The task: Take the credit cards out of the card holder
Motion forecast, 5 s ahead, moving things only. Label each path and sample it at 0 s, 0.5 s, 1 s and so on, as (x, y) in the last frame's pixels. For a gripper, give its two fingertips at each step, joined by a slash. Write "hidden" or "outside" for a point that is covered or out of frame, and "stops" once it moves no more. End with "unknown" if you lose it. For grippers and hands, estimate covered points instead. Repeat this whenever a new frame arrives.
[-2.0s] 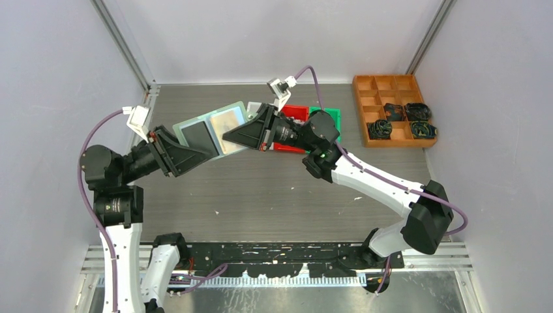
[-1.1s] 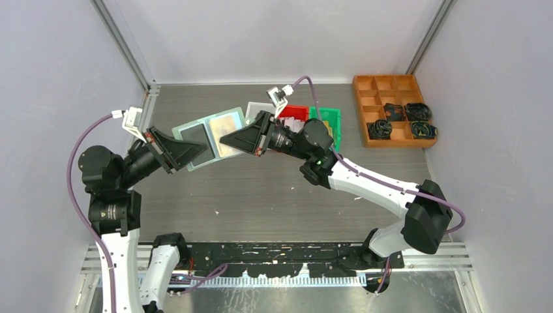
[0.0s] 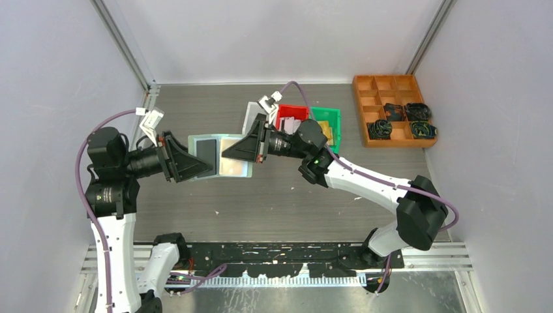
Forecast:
pale green card holder: (219, 156) (219, 151) (217, 145) (216, 145) (216, 146) (218, 152) (220, 158) (223, 163) (225, 167) stops
black credit card: (206, 157) (205, 151) (204, 145) (204, 146) (205, 147) (207, 152) (209, 158) (210, 163) (211, 167) stops
gold credit card: (233, 157) (232, 152) (230, 147) (229, 148) (229, 150) (232, 155) (234, 161) (237, 167) (239, 172) stops
robot's left gripper: (211, 160)/(213, 164) (210, 156)/(210, 157) (207, 151)/(208, 152) (206, 154)/(207, 154) (209, 154)/(210, 155) (210, 157)/(210, 158) (212, 167)/(213, 168) (213, 174)/(213, 175) (214, 173)/(214, 174) (213, 172)/(214, 174) (213, 168)/(213, 170)
robot's right gripper: (223, 152)/(223, 152) (225, 147)/(225, 147) (259, 114)/(259, 115) (224, 138)/(225, 139) (215, 152)/(215, 153) (214, 154)/(214, 155) (228, 140)/(232, 134) (218, 151)/(220, 142) (215, 153)/(214, 148) (212, 155)/(212, 154) (213, 158)/(212, 157)

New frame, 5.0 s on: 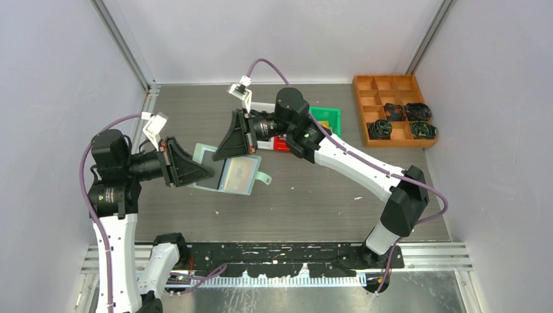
pale green card holder: (226, 169) (223, 165) (220, 160) (217, 156) stops
black credit card: (212, 169) (211, 165) (210, 160) (209, 156) stops
gold credit card: (239, 175) (237, 169) (234, 163) (232, 159) (229, 158) (227, 159) (231, 163) stops
robot's left gripper: (213, 168)/(213, 171) (212, 164)/(213, 165) (209, 158)/(210, 159) (210, 156)/(211, 156) (210, 153)/(210, 153) (208, 149)/(208, 149) stops
robot's right gripper: (213, 158)/(213, 157) (223, 141)/(222, 138) (231, 144)/(232, 144) (219, 159)/(220, 160) (215, 160)/(215, 160) (211, 159)/(211, 159) (216, 160)/(216, 160) (220, 161)/(220, 161) (219, 158)/(219, 158) (213, 155)/(213, 155) (218, 156)/(218, 156)

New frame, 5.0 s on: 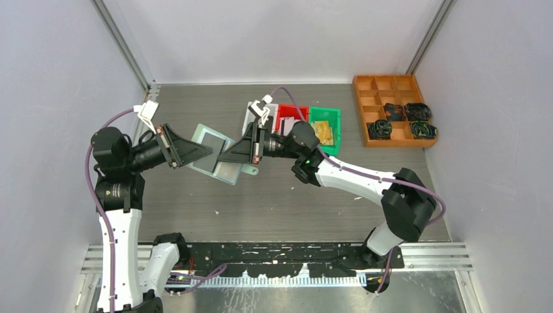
pale green card holder: (217, 155) (217, 154) (217, 154) (217, 153) (218, 161) (220, 170) (221, 176) stops
black credit card: (208, 152) (211, 153) (213, 153) (215, 154) (236, 139) (257, 124) (266, 119) (264, 123) hidden hidden hidden
gold credit card: (231, 163) (231, 162) (232, 162) (233, 162) (232, 170) (231, 178) (231, 183) (231, 187) (230, 186) (228, 184) (226, 181)
robot's left gripper: (211, 149)/(211, 149) (212, 150)/(212, 150) (212, 149)/(212, 148) (211, 148)/(211, 148) (210, 146)/(211, 146) (209, 155)/(210, 157) (209, 175)/(209, 178) (209, 174)/(209, 177) (209, 174)/(209, 177) (209, 173)/(209, 176) (205, 151)/(206, 154)
robot's right gripper: (218, 157)/(218, 157) (222, 159)/(222, 159) (225, 157)/(224, 157) (221, 152)/(220, 152) (238, 156)/(238, 156) (275, 125)/(275, 125) (268, 126)/(268, 126) (260, 117)/(261, 117) (259, 127)/(259, 127) (261, 120)/(271, 120) (260, 118)/(271, 118)

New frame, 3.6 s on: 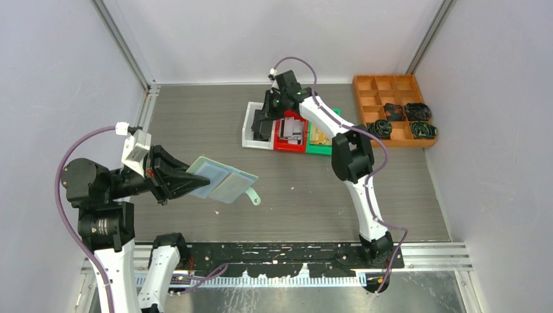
pale green card holder: (223, 181) (222, 179) (222, 177) (221, 175) (221, 174) (220, 172) (220, 170) (219, 169) (219, 167) stops
gold credit card: (232, 188) (230, 185) (227, 183) (225, 181) (223, 179) (221, 176) (219, 174) (217, 172) (215, 170) (213, 167) (211, 165)
robot's left gripper: (209, 174)/(209, 177) (209, 174)/(209, 177) (208, 170)/(209, 173) (203, 144)/(204, 146) (202, 139)/(203, 141) stops
robot's right gripper: (259, 121)/(259, 121) (261, 127)/(263, 127) (261, 114)/(272, 114) (259, 129)/(265, 128) (246, 158)/(242, 152) (242, 154)/(241, 152) (240, 158)/(239, 155) (243, 162)/(240, 158) (239, 157)/(238, 155) (238, 156)/(237, 155) (228, 159)/(227, 153)

